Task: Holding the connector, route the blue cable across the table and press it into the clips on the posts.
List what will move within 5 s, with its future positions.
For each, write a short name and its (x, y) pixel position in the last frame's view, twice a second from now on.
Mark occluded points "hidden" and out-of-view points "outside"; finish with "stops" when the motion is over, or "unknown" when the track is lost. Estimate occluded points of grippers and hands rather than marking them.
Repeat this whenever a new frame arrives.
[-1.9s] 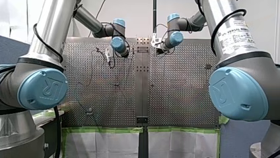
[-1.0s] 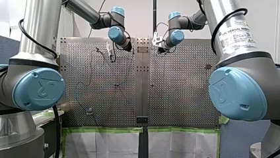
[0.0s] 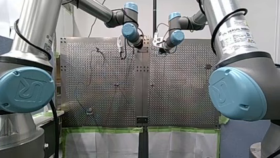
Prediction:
robot's left gripper: (140, 44) (141, 49) (142, 46) (143, 45) (144, 53) (143, 54) (143, 54) (142, 59) (143, 65) (143, 73) (145, 82)
robot's right gripper: (160, 51) (161, 51) (161, 51) (161, 51) (161, 51) (161, 51) (161, 51) (161, 55) (162, 64) (163, 71) (163, 79)

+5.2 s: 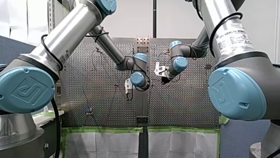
robot's left gripper: (146, 85) (146, 85) (146, 86) (146, 89) (143, 83) (144, 80) (145, 83) (150, 81) (160, 82) (162, 79) (161, 78)
robot's right gripper: (163, 81) (164, 88) (167, 86) (167, 85) (170, 84) (173, 82) (175, 82) (175, 82) (175, 82) (177, 81) (178, 76)

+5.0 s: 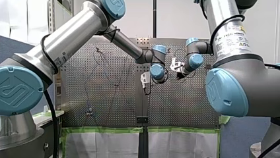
robot's left gripper: (161, 78) (162, 82) (164, 80) (165, 85) (166, 82) (165, 82) (163, 70) (164, 62) (163, 55) (162, 53) (160, 53)
robot's right gripper: (178, 76) (177, 77) (176, 77) (176, 77) (176, 77) (176, 75) (176, 59) (177, 50) (178, 46) (178, 49) (180, 47)

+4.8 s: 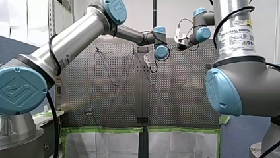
robot's left gripper: (161, 53) (160, 56) (162, 58) (162, 57) (164, 50) (159, 43) (157, 38) (159, 29) (161, 34) (158, 43) (154, 50)

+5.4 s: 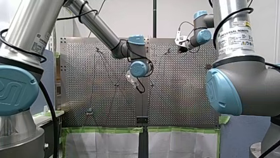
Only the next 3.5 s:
robot's left gripper: (149, 64) (138, 75) (134, 80) (129, 84) (126, 87) stops

